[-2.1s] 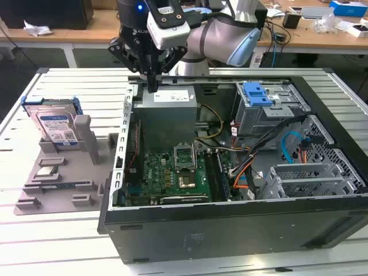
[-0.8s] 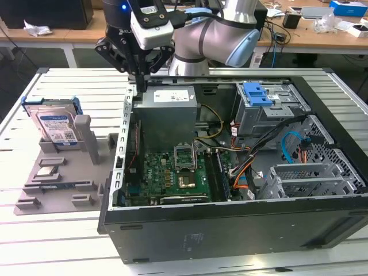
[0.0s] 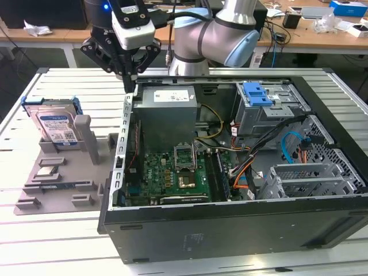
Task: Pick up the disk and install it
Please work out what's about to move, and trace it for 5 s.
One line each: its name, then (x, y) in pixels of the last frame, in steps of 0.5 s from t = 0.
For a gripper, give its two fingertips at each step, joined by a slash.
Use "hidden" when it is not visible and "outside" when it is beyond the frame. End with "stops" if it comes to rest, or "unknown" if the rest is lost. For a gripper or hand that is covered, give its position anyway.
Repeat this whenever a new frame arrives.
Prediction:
gripper: (130, 89)/(129, 89) (123, 90)/(123, 90) (116, 90)/(115, 90) (107, 90)/(106, 90) (100, 90)/(100, 90) (95, 90)/(95, 90) (89, 90)/(88, 90) (82, 90)/(82, 90) (75, 90)/(75, 90) (69, 90)/(68, 90) (63, 90)/(63, 90)

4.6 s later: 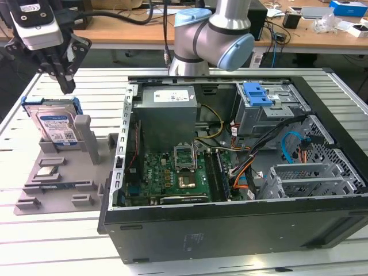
gripper: (68, 90)/(68, 90) (62, 90)/(61, 90) (56, 90)/(56, 90) (52, 90)/(51, 90) (47, 90)/(47, 90) (42, 90)/(41, 90) (36, 91)/(36, 91) (31, 91)/(31, 91) (25, 91)/(25, 91) (19, 91)/(19, 91) (15, 90)/(15, 90)

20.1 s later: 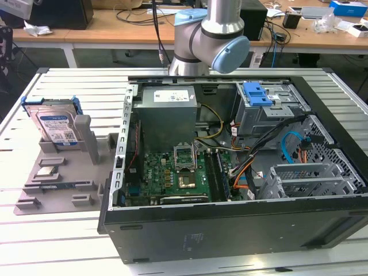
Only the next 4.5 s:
gripper: (5, 90)/(5, 90) (5, 90)/(5, 90) (5, 90)/(4, 90) (8, 87)/(1, 93) (11, 82)/outside (12, 80)/outside (16, 77)/outside (20, 73)/(4, 87) (22, 69)/(7, 84) (25, 71)/(10, 85)

